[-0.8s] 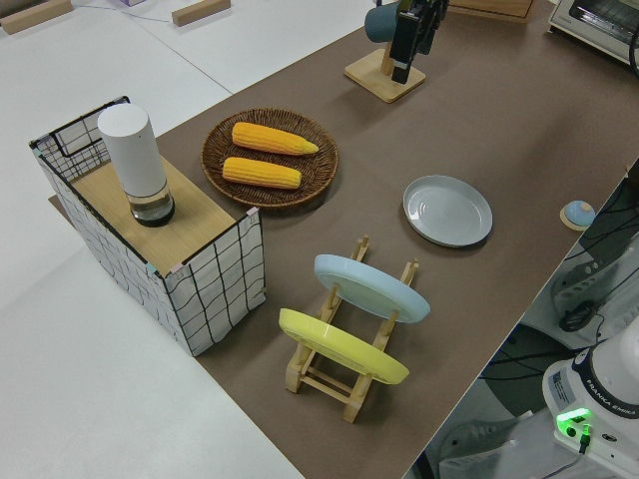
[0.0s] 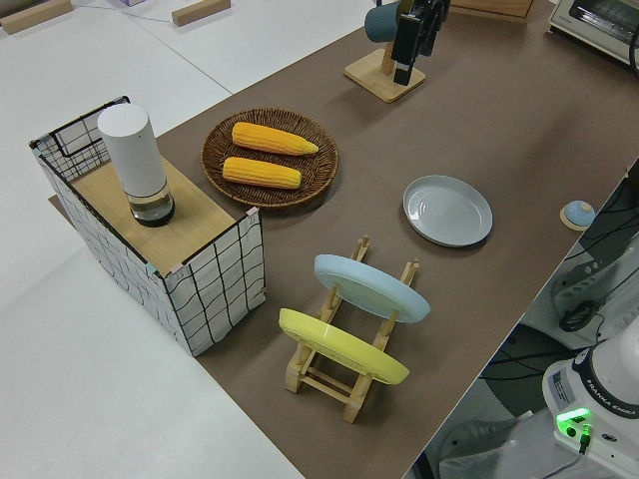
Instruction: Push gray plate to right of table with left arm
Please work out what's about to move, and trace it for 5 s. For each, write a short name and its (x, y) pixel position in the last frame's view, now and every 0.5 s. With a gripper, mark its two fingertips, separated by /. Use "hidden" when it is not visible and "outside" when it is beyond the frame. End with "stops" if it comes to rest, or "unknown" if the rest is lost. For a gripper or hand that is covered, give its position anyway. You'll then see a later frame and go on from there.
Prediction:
gray plate: (447, 211) (447, 211) (447, 211) (447, 211) (447, 211) (447, 210) (445, 208) (444, 206) (448, 195) (458, 178) (467, 161)
black robot gripper: (400, 84)/(407, 65) (415, 115)/(422, 95) (427, 147)/(434, 126) (424, 182)/(432, 160) (421, 216)/(431, 194) (420, 239)/(429, 218) (421, 238)/(427, 223) (423, 236)/(426, 228) (432, 226)/(433, 221) (447, 208)/(449, 204) (462, 191)/(464, 187)

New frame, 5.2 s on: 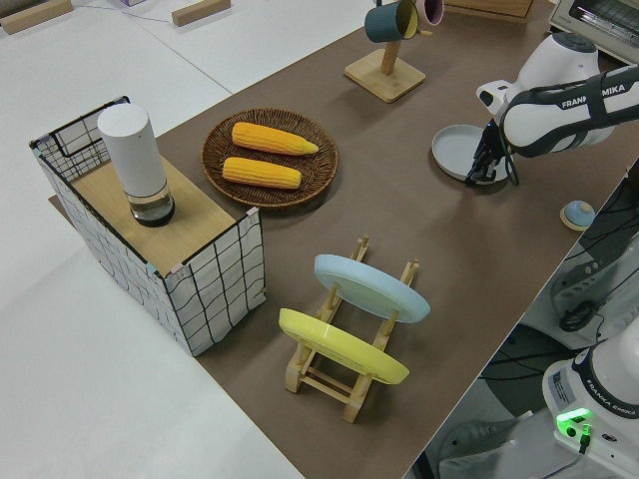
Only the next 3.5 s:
gray plate: (471, 155) (500, 133) (525, 115) stops
black robot gripper: (468, 184)/(470, 180) (499, 161)/(500, 157) (525, 143)/(526, 136) (519, 150)/(521, 131) (507, 132)/(509, 112) (489, 116)/(492, 96) (453, 106)/(457, 86) (417, 96)/(423, 76)

